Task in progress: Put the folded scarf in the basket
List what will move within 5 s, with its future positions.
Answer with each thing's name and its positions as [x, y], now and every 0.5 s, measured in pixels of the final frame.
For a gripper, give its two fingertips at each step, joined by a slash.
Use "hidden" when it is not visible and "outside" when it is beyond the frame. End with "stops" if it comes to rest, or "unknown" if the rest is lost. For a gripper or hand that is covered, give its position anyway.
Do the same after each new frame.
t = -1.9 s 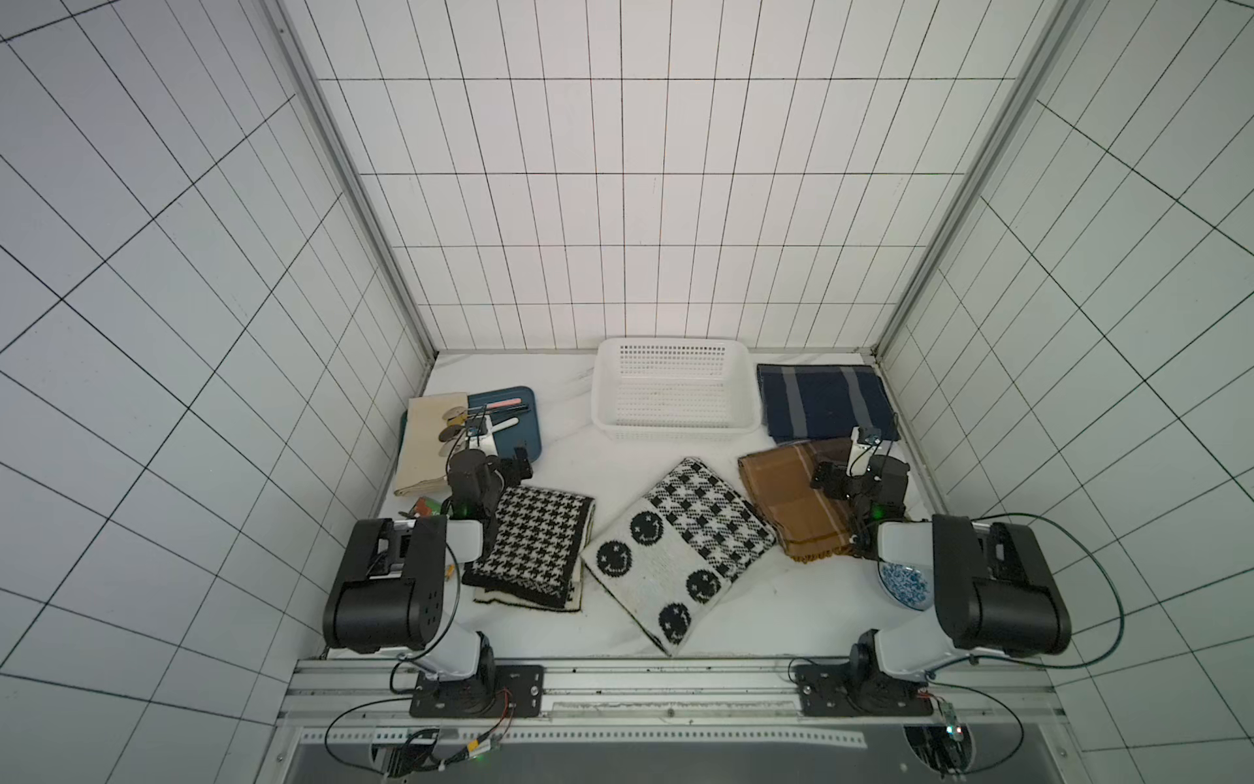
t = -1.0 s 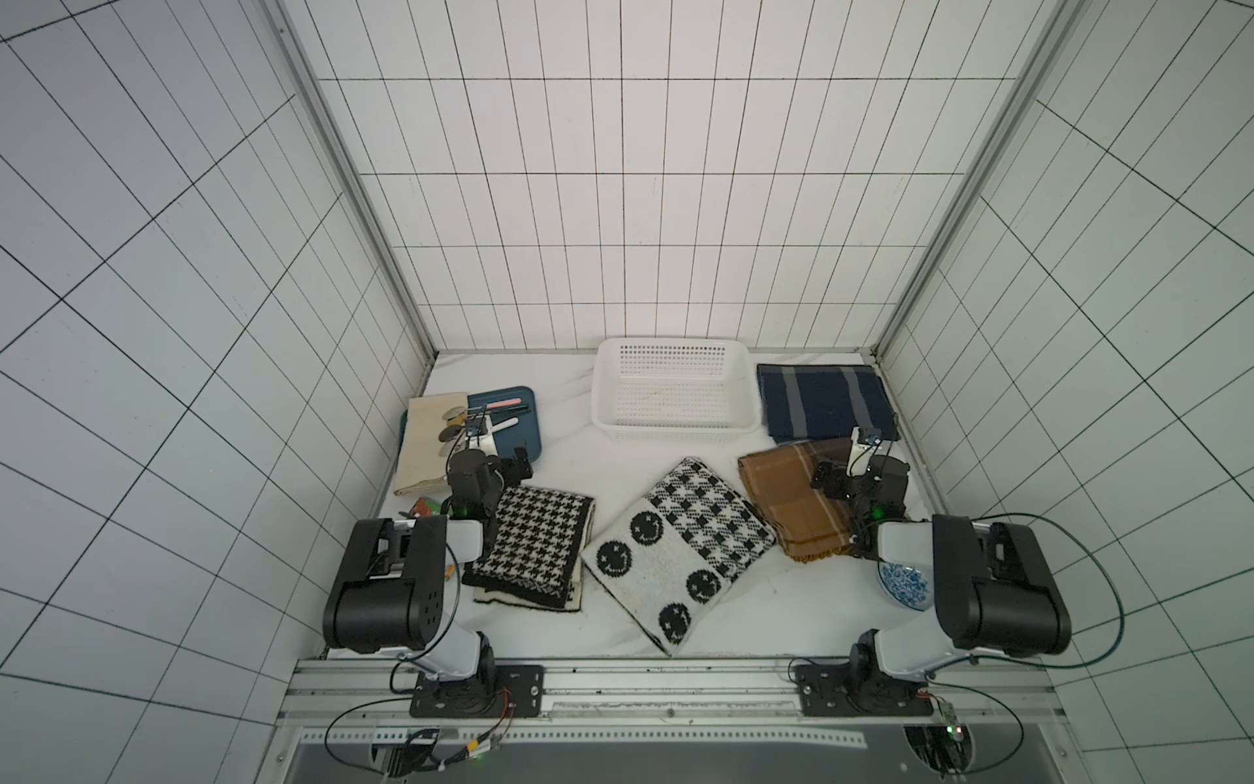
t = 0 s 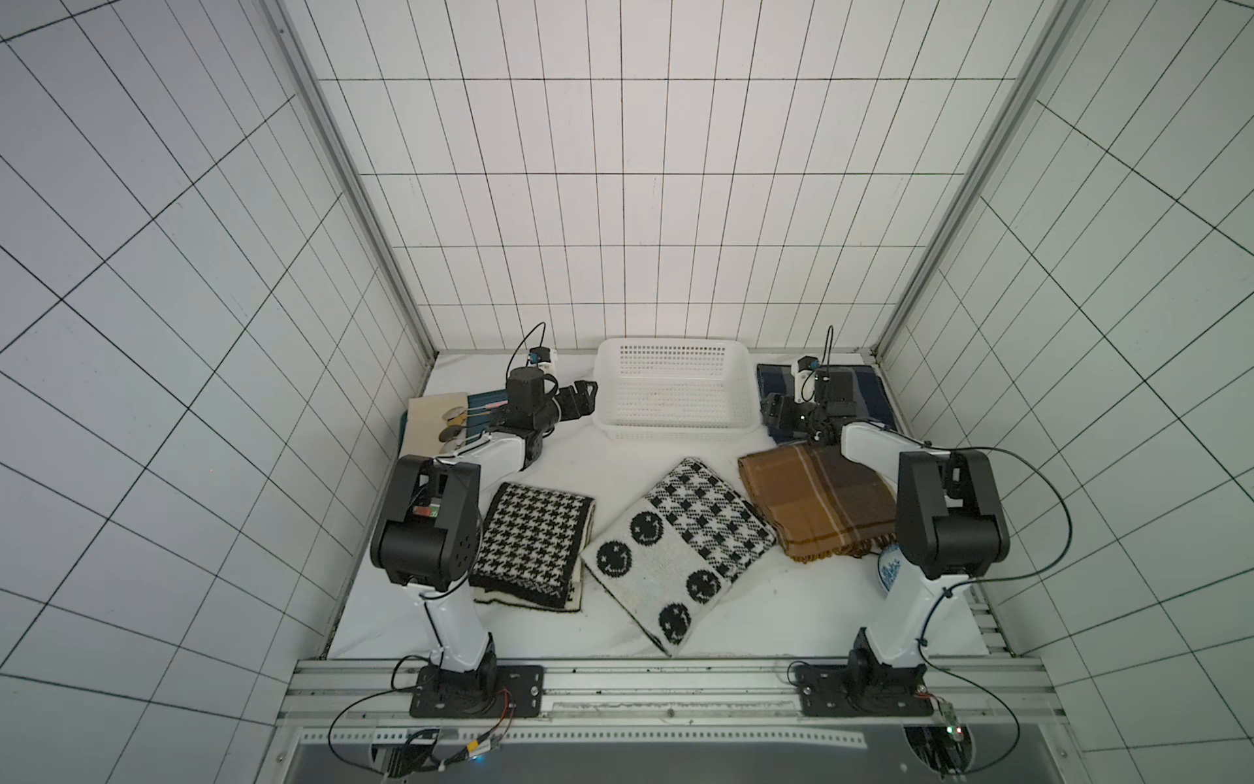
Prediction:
robot's left gripper: [564, 390]/[596, 385] [580, 392]/[605, 388] [593, 397]/[604, 395] [579, 408]/[586, 406] [569, 411]/[591, 406] [588, 439]/[619, 438] [595, 545]/[624, 543] [599, 588]/[631, 583] [596, 561]/[622, 553] [603, 571]/[636, 567] [637, 566]/[641, 566]
robot's right gripper: [762, 404]/[793, 408] [761, 393]/[791, 400] [753, 384]/[782, 390] [725, 397]/[749, 401] [737, 390]/[766, 393] [746, 460]/[777, 460] [725, 502]/[753, 502] [723, 514]/[742, 514] [729, 539]/[737, 539] [729, 543]/[752, 543] [725, 536]/[729, 537]

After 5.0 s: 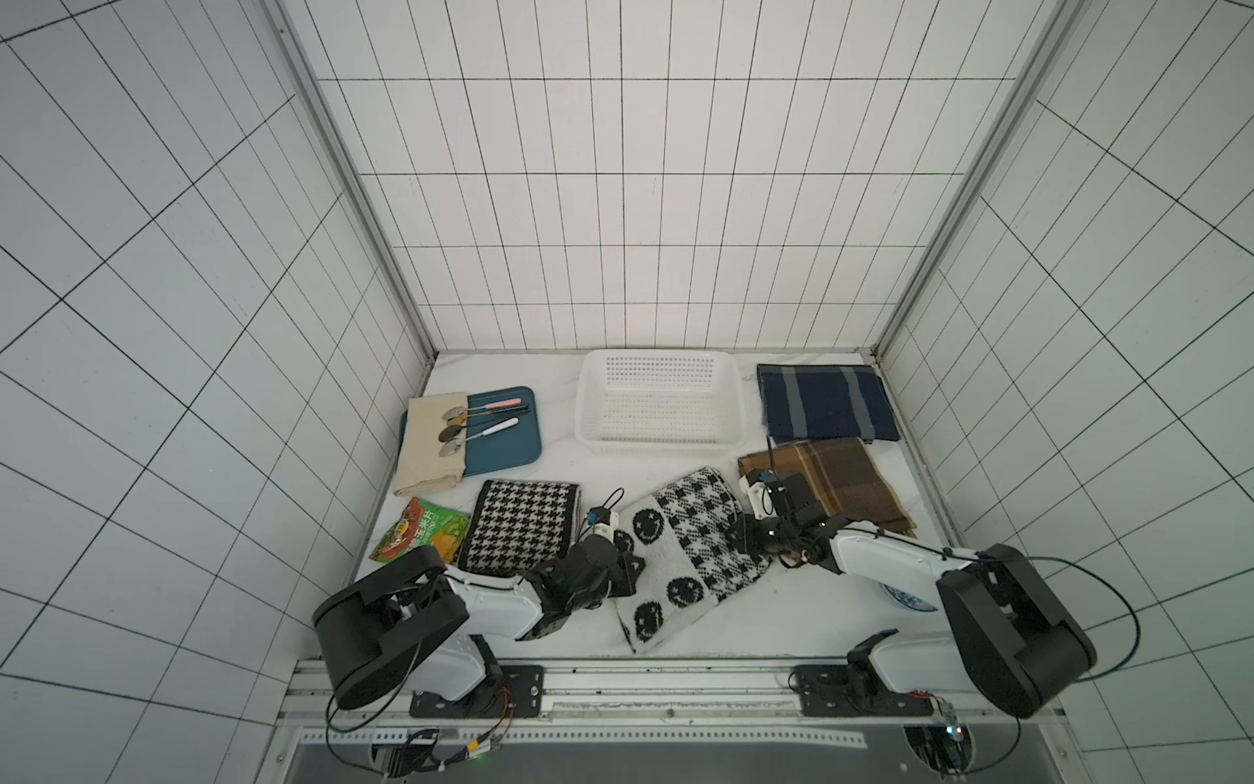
white scarf with black smileys and checks: [678, 555] [680, 547] [676, 484] [668, 400] [663, 400] stops
robot's left gripper: [640, 566]/[641, 566] [637, 537]/[640, 536] [630, 469]/[634, 469] [630, 377]/[634, 376] [624, 393]/[627, 391] [609, 395]/[625, 387] [591, 376]/[628, 360] [619, 404]/[643, 394] [614, 371]/[641, 361] [569, 433]/[608, 419] [529, 461]/[564, 439]
robot's right gripper: [725, 537]/[729, 537] [732, 538]/[736, 538] [734, 489]/[739, 488] [718, 396]/[723, 397] [715, 404]/[719, 405] [709, 399]/[726, 401] [705, 391]/[722, 392] [696, 417]/[708, 417] [701, 397]/[716, 395] [672, 504]/[694, 498] [594, 529]/[618, 523]

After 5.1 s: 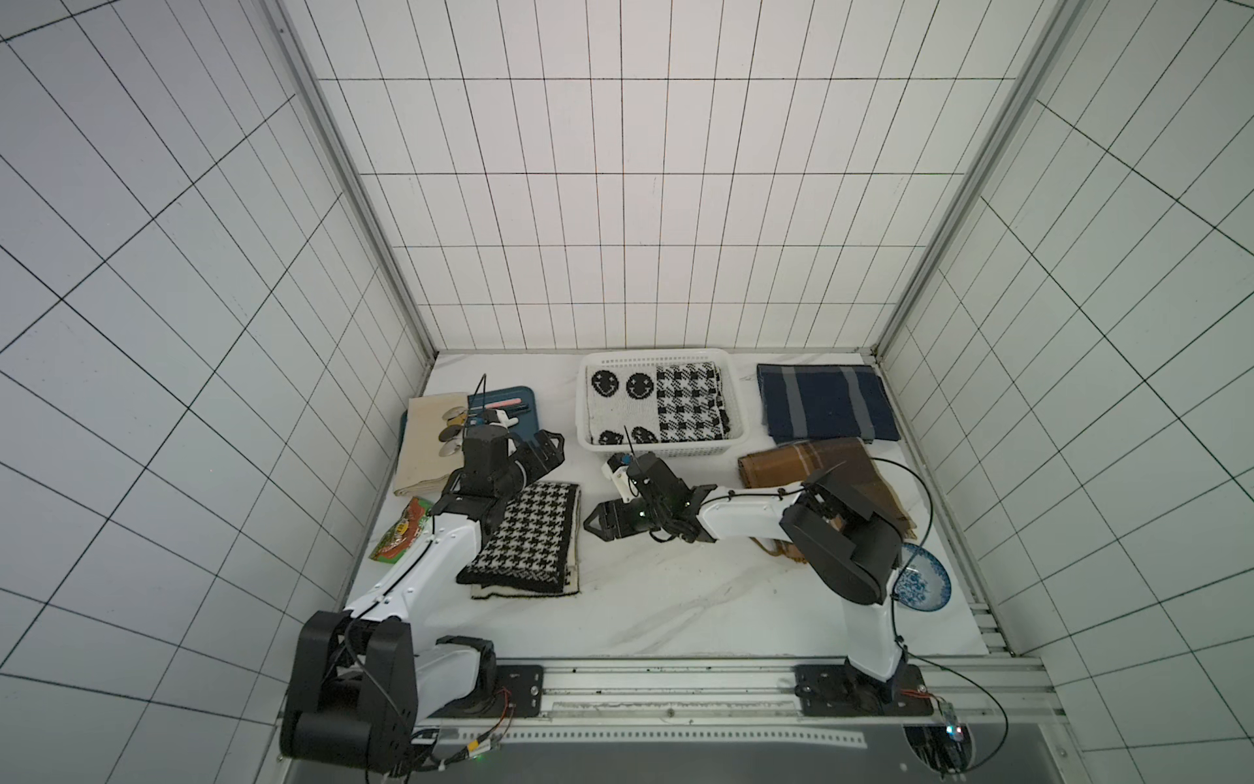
black houndstooth scarf: [521, 537] [528, 538] [627, 549] [651, 547] [651, 547] [654, 525] [657, 464] [660, 413] [660, 396] stops
robot's left gripper: [528, 461]/[561, 438] [525, 458]/[559, 435] [548, 476]/[579, 456] [583, 515]/[617, 504] [603, 534]/[629, 527] [623, 540]/[626, 540] [632, 405]/[635, 404] [633, 389]/[635, 387] [621, 396]/[635, 388] [598, 389]/[633, 372] [596, 455]/[631, 442]
robot's right gripper: [584, 526]/[608, 520] [566, 527]/[571, 525] [676, 537]/[681, 537] [698, 543]/[720, 542] [683, 540]/[701, 541] [685, 543]/[688, 543] [686, 418]/[689, 418] [694, 391]/[698, 391] [692, 397]/[709, 398] [732, 434]/[757, 433] [758, 503]/[786, 500]

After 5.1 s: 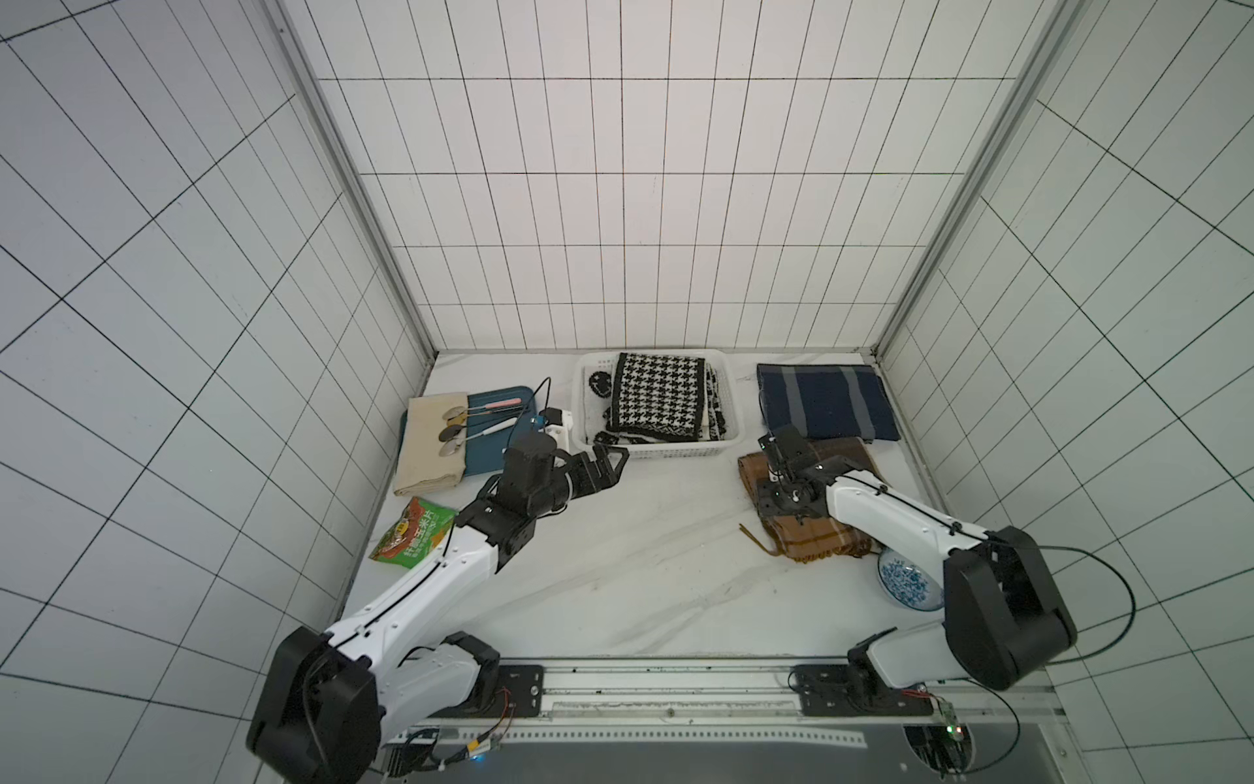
brown plaid fringed scarf: [823, 498] [815, 498] [729, 517] [715, 525] [722, 525] [680, 522] [683, 523] [678, 524] [667, 459] [664, 386] [664, 387]
robot's left gripper: [591, 465]/[626, 452] [589, 510]/[622, 499] [598, 525]/[629, 515] [630, 538]/[665, 534] [674, 539]/[674, 539] [607, 525]/[633, 517] [630, 522]/[647, 519] [633, 529]/[635, 529] [640, 435]/[642, 435] [630, 327]/[631, 326] [625, 374]/[627, 373]
robot's right gripper: [759, 501]/[787, 499] [760, 519]/[769, 519] [672, 548]/[691, 543] [696, 499]/[718, 495] [736, 510]/[760, 509] [729, 514]/[755, 516] [712, 501]/[731, 506] [707, 516]/[710, 517] [693, 449]/[696, 448] [692, 338]/[695, 338] [700, 383]/[704, 383]

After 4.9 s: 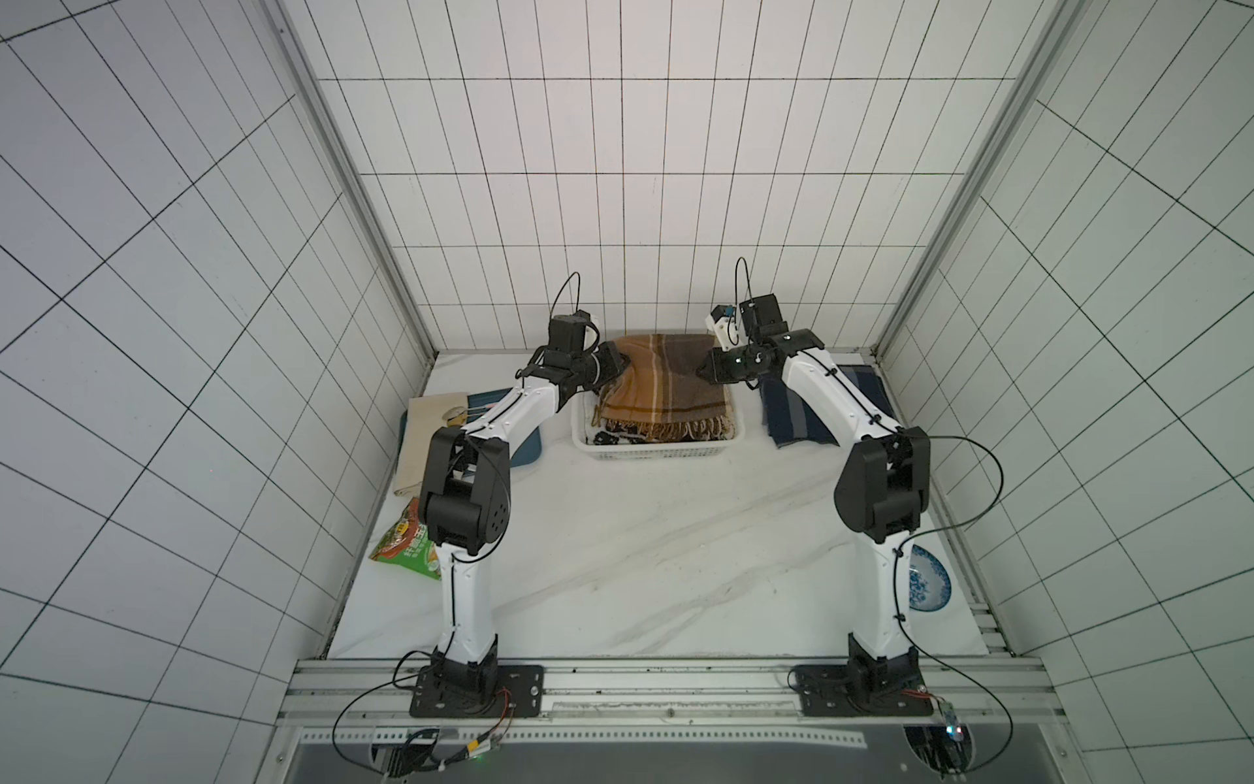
navy scarf with grey stripes: [825, 402] [825, 402] [825, 402] [825, 402] [825, 402] [817, 417] [805, 453] [797, 480] [767, 511] [735, 524] [735, 525]
robot's left gripper: [627, 360]/[629, 359] [611, 385]/[622, 379] [597, 389]/[615, 379] [610, 442]/[633, 436] [613, 506]/[636, 504] [624, 510]/[645, 508] [624, 506]/[646, 504] [624, 509]/[647, 507] [625, 516]/[651, 513] [625, 523]/[652, 519] [679, 522]/[691, 522]
robot's right gripper: [699, 371]/[703, 371] [696, 393]/[707, 393] [718, 400]/[739, 398] [769, 393]/[792, 394] [772, 408]/[795, 410] [774, 430]/[791, 432] [765, 487]/[783, 488] [747, 517]/[766, 516] [706, 549]/[724, 544] [672, 553]/[693, 544] [717, 526]/[741, 517]

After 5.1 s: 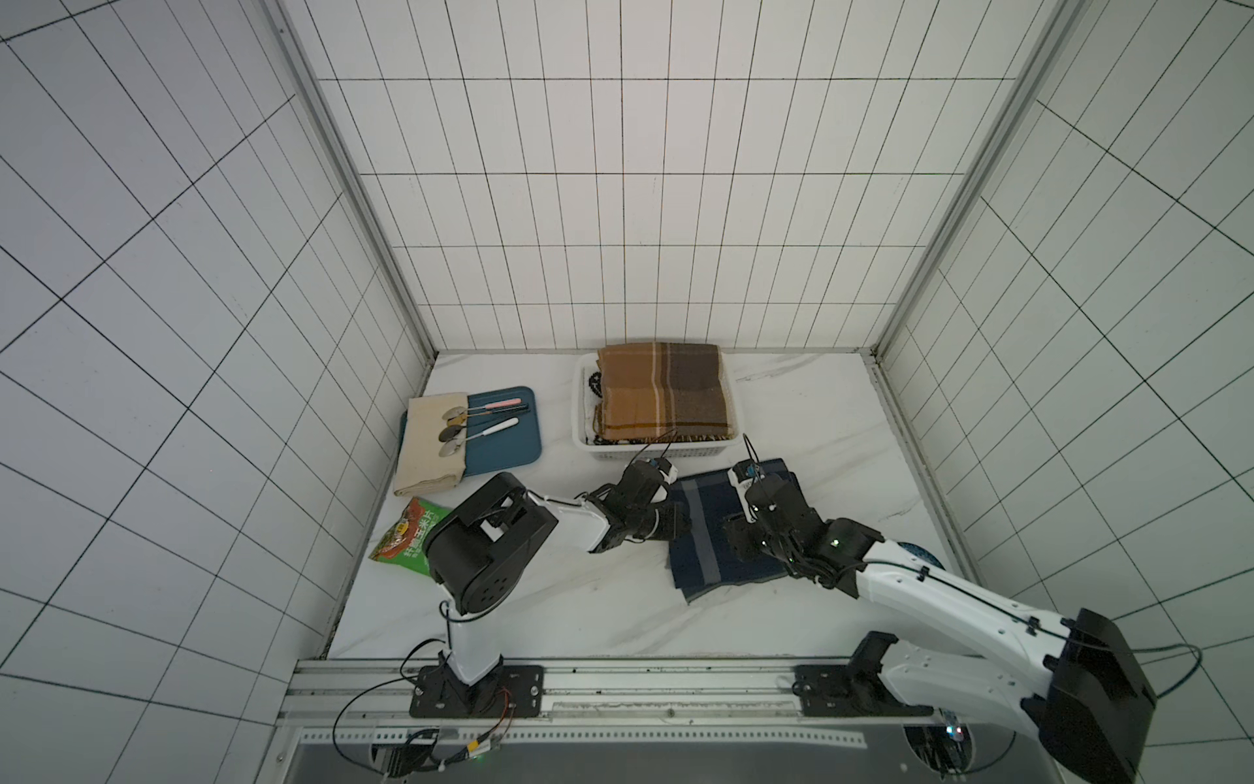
navy scarf with grey stripes: [737, 525] [686, 529] [686, 529] [684, 533] [678, 510] [671, 399] stops
robot's left gripper: [688, 525]/[688, 525] [626, 532]/[640, 530] [624, 523]/[646, 520] [636, 525]/[639, 524] [631, 514]/[634, 514] [624, 374]/[627, 373] [618, 383]/[625, 380] [595, 383]/[611, 374] [525, 416]/[569, 403] [477, 463]/[526, 456] [468, 456]/[514, 446]
robot's right gripper: [720, 526]/[745, 517] [722, 525]/[751, 518] [730, 513]/[759, 516] [712, 516]/[717, 517] [707, 517]/[713, 517] [713, 388]/[719, 387] [704, 398]/[714, 398] [707, 392]/[748, 388] [743, 431]/[793, 420] [804, 468]/[857, 464] [817, 463]/[865, 469]

